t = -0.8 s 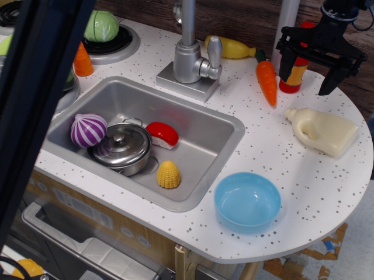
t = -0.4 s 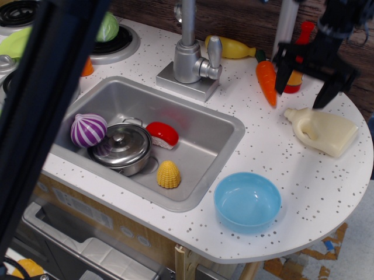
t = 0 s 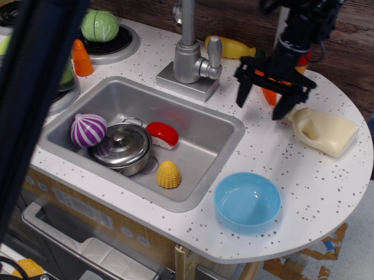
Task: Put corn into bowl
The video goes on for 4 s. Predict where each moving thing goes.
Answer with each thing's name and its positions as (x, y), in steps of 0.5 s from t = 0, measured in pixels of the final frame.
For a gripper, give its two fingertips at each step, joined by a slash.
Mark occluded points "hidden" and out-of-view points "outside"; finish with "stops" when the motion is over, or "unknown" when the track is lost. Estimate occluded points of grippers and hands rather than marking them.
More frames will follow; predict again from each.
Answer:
yellow toy corn: (168, 175) (168, 175) (168, 175) (168, 175) (168, 175) (167, 174) (164, 163) (234, 141) (253, 178)
black robot gripper: (240, 106)/(276, 119) (200, 117)/(237, 122) (174, 138)/(210, 134) (167, 167)/(201, 158) (159, 177)/(191, 166) (151, 183)/(180, 173) (151, 169)/(176, 161) (224, 149)/(250, 138) (247, 172)/(274, 157)

